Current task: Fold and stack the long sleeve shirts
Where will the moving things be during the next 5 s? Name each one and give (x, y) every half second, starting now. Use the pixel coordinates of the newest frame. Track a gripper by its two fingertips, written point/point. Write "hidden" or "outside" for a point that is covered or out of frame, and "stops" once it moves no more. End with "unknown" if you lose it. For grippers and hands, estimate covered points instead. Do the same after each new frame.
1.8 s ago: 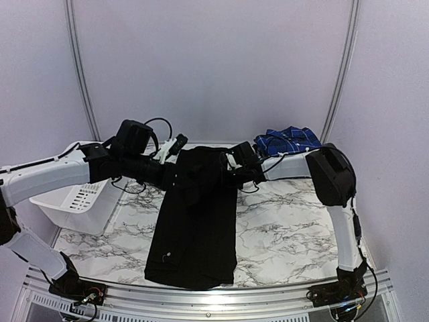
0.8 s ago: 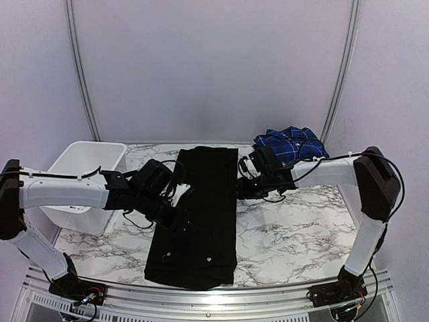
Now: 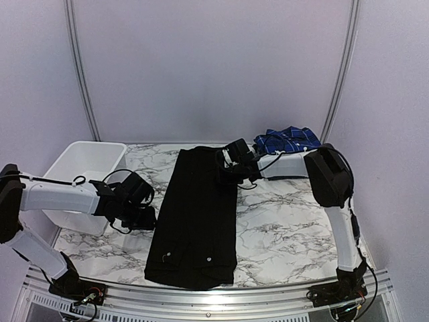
black long sleeve shirt: (198, 222) (199, 224) (200, 226) (200, 228) (200, 229) (200, 229) (200, 228) (200, 228) (204, 218) (206, 215) (206, 215)
robot's left gripper: (147, 224)/(157, 224) (156, 243)/(165, 243) (163, 252)/(172, 253) (159, 236)/(170, 236) (159, 232)/(170, 233) (163, 233)/(173, 233) (166, 233)/(176, 233) (168, 232)/(178, 232) (168, 231)/(178, 231) (162, 231)/(172, 230) (156, 238)/(167, 238)
robot's right gripper: (216, 179)/(221, 180) (213, 172)/(219, 173) (213, 192)/(221, 191) (233, 150)/(237, 151) (232, 166)/(237, 167) (222, 159)/(231, 161) (220, 156)/(232, 158) (217, 167)/(223, 167) (217, 162)/(224, 164) (218, 163)/(231, 166) (236, 215)/(246, 216)

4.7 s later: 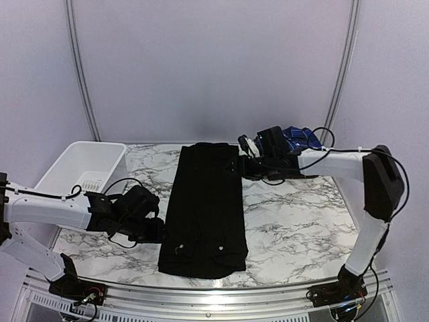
robot's left gripper: (157, 236)/(168, 236) (155, 239)/(165, 239) (153, 238)/(163, 238) (153, 238)/(163, 238) (156, 239)/(167, 239) (157, 242)/(168, 242) (158, 237)/(170, 237) (161, 246)/(170, 247) (167, 253)/(177, 253) (163, 252)/(173, 252) (174, 257)/(174, 257)
robot's right gripper: (223, 172)/(236, 174) (246, 241)/(255, 240) (242, 264)/(250, 263) (241, 270)/(247, 270) (241, 271)/(241, 271) (238, 279)/(248, 278) (239, 253)/(250, 256) (234, 253)/(241, 255) (246, 248)/(252, 251) (240, 255)/(247, 257) (241, 257)/(242, 257)

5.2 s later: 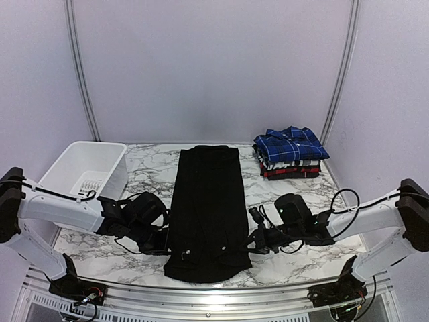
black long sleeve shirt: (208, 217) (209, 195) (209, 186) (209, 192) (208, 197) (208, 193) stops
robot's left gripper: (176, 252)/(176, 252) (186, 199)/(186, 199) (186, 198)/(186, 198) (182, 219)/(182, 219) (180, 206)/(180, 206) (168, 191)/(186, 184) (170, 211)/(187, 211) (176, 221)/(189, 222) (183, 203)/(190, 203) (180, 181)/(190, 180) (171, 169)/(186, 168)
robot's right gripper: (239, 248)/(239, 248) (233, 198)/(233, 198) (233, 196)/(233, 196) (236, 218)/(236, 218) (235, 201)/(235, 201) (229, 188)/(239, 195) (233, 194)/(246, 195) (234, 214)/(245, 213) (234, 211)/(240, 210) (233, 205)/(233, 205) (222, 175)/(225, 176)

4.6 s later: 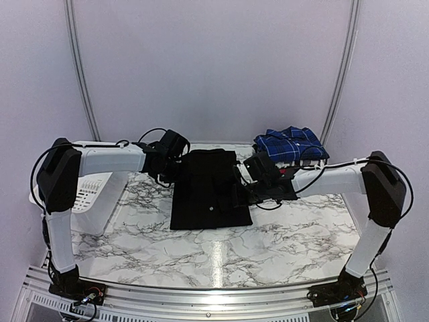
robot's left gripper: (178, 177)/(191, 176) (168, 171)/(184, 170) (177, 189)/(191, 188) (182, 204)/(192, 204) (181, 216)/(191, 216) (181, 214)/(191, 213) (181, 203)/(191, 202) (170, 208)/(181, 207) (166, 218)/(177, 216) (170, 226)/(179, 225) (170, 226)/(177, 225)
robot's right gripper: (230, 199)/(230, 199) (219, 170)/(228, 172) (223, 163)/(233, 163) (219, 189)/(221, 189) (209, 184)/(219, 183) (209, 176)/(229, 176) (223, 147)/(245, 149) (251, 181)/(272, 184) (247, 209)/(262, 209) (245, 221)/(256, 221) (244, 222)/(250, 222)

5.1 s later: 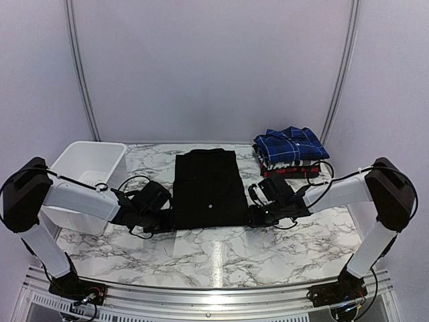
black long sleeve shirt: (208, 191) (208, 192) (209, 195) (210, 208) (211, 203) (212, 188) (217, 214) (216, 223) (217, 219) stops
robot's left gripper: (168, 226)/(177, 225) (168, 228)/(176, 226) (174, 231)/(174, 231) (169, 244)/(169, 244) (171, 207)/(171, 207) (183, 175)/(183, 175) (183, 205)/(183, 205) (177, 208)/(177, 208) (177, 193)/(177, 193) (164, 192)/(180, 187) (163, 194)/(179, 190)
robot's right gripper: (243, 223)/(249, 223) (244, 224)/(247, 224) (247, 228)/(247, 228) (250, 242)/(250, 242) (245, 200)/(245, 200) (238, 175)/(238, 175) (242, 199)/(242, 199) (247, 203)/(247, 203) (251, 195)/(251, 195) (243, 185)/(254, 186) (214, 203)/(229, 200)

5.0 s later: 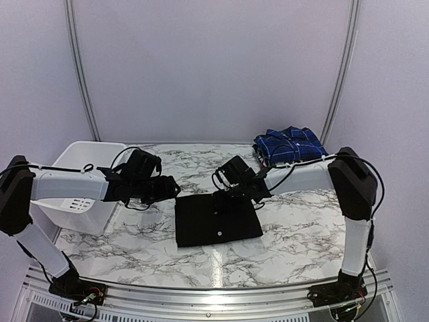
robot's left gripper: (164, 195)/(180, 190) (185, 211)/(199, 209) (193, 217)/(204, 216) (187, 216)/(199, 214) (170, 220)/(183, 216) (166, 223)/(181, 219) (176, 226)/(187, 221) (182, 225)/(190, 221) (189, 224)/(190, 223) (176, 222)/(187, 217) (186, 220)/(187, 220)
robot's right gripper: (214, 204)/(229, 201) (220, 193)/(234, 190) (228, 190)/(238, 188) (225, 186)/(240, 183) (214, 216)/(231, 209) (216, 221)/(235, 214) (250, 225)/(262, 222) (251, 229)/(262, 227) (248, 234)/(261, 232) stops

